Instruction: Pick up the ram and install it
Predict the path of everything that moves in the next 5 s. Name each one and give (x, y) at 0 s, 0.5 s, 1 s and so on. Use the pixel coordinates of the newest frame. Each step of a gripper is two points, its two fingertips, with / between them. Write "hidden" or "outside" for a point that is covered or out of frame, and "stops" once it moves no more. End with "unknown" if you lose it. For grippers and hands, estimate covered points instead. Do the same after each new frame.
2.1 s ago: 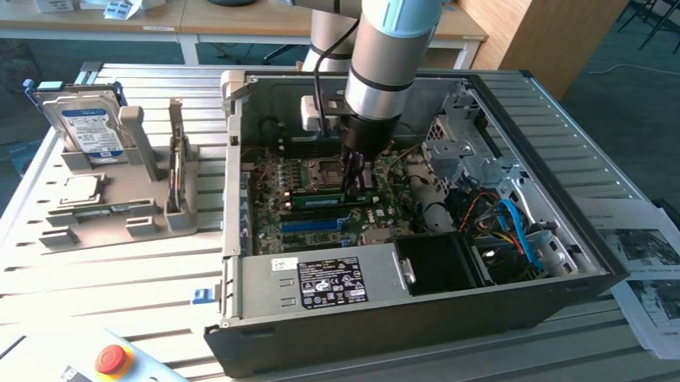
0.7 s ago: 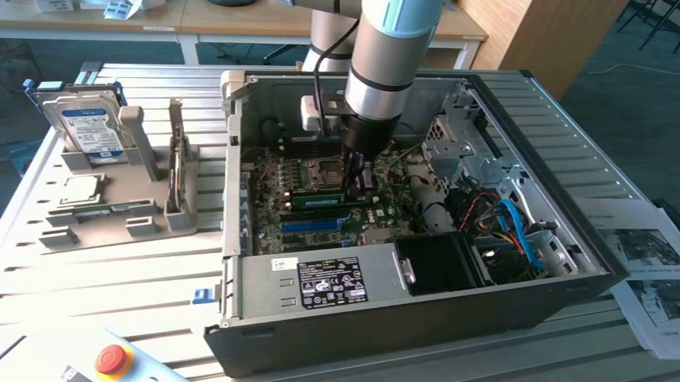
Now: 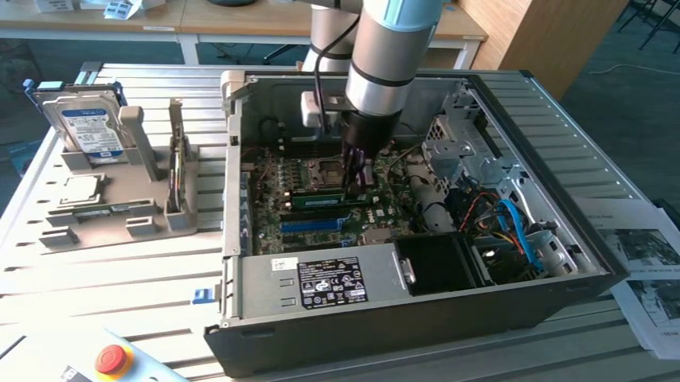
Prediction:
gripper: (347, 188)/(350, 198) (348, 186)/(350, 196) (348, 184)/(351, 195) (349, 183)/(351, 193) (349, 180)/(351, 191) (350, 177)/(352, 188) (350, 174)/(353, 185) (351, 172)/(353, 182) (351, 170)/(354, 180) stops

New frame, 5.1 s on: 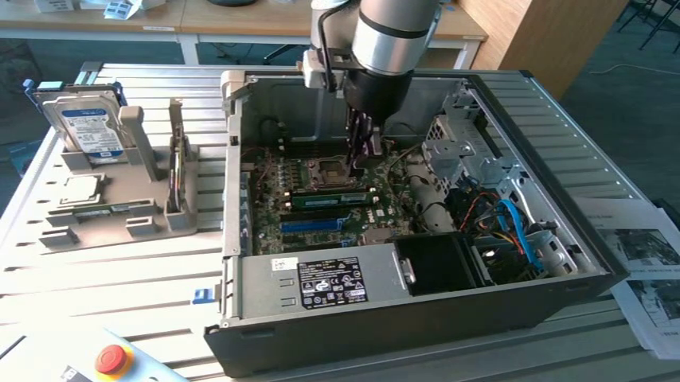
gripper: (352, 164)/(355, 175) (353, 162)/(355, 172) (353, 159)/(356, 170) (354, 157)/(356, 167) (355, 153)/(357, 164) (355, 151)/(358, 161) stops

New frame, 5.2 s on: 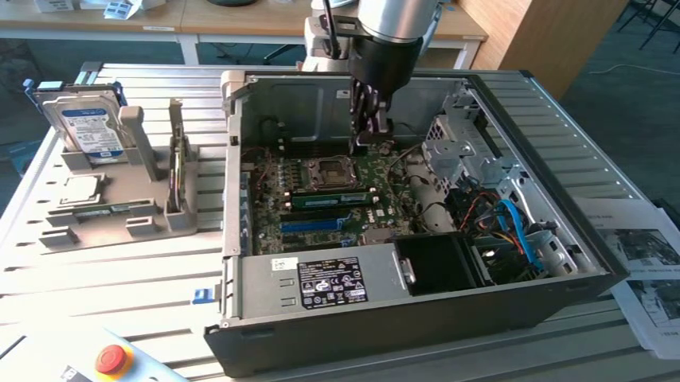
gripper: (356, 148)/(358, 155) (357, 151)/(357, 151) (357, 151)/(357, 151) (357, 151)/(357, 151) (358, 151)/(358, 151) (363, 151)/(363, 151) (369, 151)/(369, 151) (377, 150)/(377, 151) (386, 150)/(386, 150) (393, 150)/(393, 150) (400, 149)/(400, 149)

